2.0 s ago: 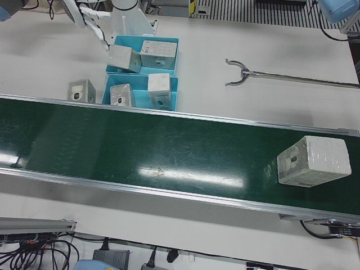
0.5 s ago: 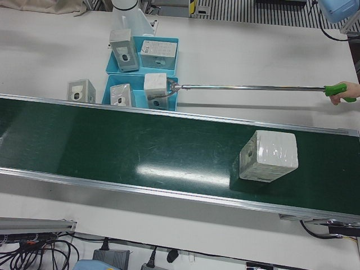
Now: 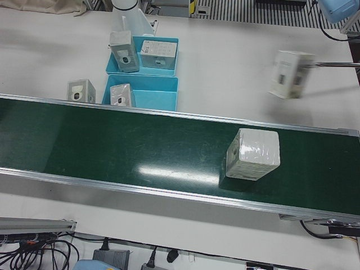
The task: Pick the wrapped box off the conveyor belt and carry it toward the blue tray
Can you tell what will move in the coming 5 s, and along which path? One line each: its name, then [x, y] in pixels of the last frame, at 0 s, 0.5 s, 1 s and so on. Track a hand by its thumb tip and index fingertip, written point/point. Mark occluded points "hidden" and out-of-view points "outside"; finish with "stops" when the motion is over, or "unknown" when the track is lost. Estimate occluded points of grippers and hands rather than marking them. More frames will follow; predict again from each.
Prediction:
large white wrapped box: [253, 154] [238, 152] [223, 150] [208, 148] [193, 147] [177, 145] [163, 144] [149, 142] [135, 141] [121, 139] [108, 137]
small white wrapped box: [124, 52] [123, 52] [121, 52] [120, 52] [209, 80] [298, 108] [349, 126] [346, 128] [346, 128] [346, 128] hidden
wrapped box with printed text: [159, 55] [159, 55] [159, 55] [159, 55] [159, 55] [159, 55] [159, 55] [183, 58] [244, 65] [305, 73] [331, 83]
metal reacher with green handle: [348, 65] [301, 63] [255, 60] [209, 57] [251, 59] [293, 60] [294, 55] [272, 46] [304, 50] [336, 54] [346, 56]
human hand on the left: outside outside outside [283, 66]/[286, 84] outside outside outside [345, 44]/[340, 60] outside outside outside

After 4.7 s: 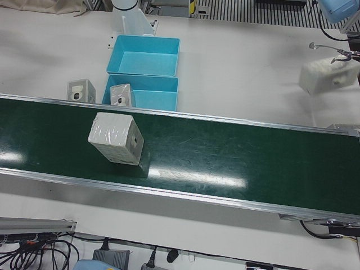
large white wrapped box: [116, 138] [103, 137] [90, 135] [77, 134] [64, 132] [51, 131] [38, 129] [27, 127] [17, 126] [10, 125] [23, 91]
wrapped box with printed text: [329, 76] [333, 88] [337, 99] [340, 109] [340, 109] [340, 109] [340, 109] [340, 111] [340, 120] [346, 126] [347, 128]
small glossy wrapped box: [122, 97] [122, 97] [122, 97] [124, 97] [132, 96] [141, 95] [148, 94] [155, 92] [168, 80] [292, 100] [329, 106]
metal reacher with green handle: [349, 55] [345, 56] [341, 58] [332, 60] [304, 65] [277, 70] [256, 74] [266, 73] [280, 66] [336, 54] [334, 71]
five-fingered robot hand: outside outside outside outside outside outside outside outside [9, 82]/[1, 163] [12, 83]/[8, 160] [18, 56]/[18, 130]
human hand on the left: outside outside outside outside outside outside [344, 57]/[343, 69] [355, 61]/[354, 75] outside outside outside
human hand on the right: outside outside outside [353, 105]/[343, 109] [355, 103]/[346, 107] [356, 102]/[350, 105] [358, 101]/[352, 104] [358, 103]/[353, 106] [356, 112]/[352, 116] outside outside

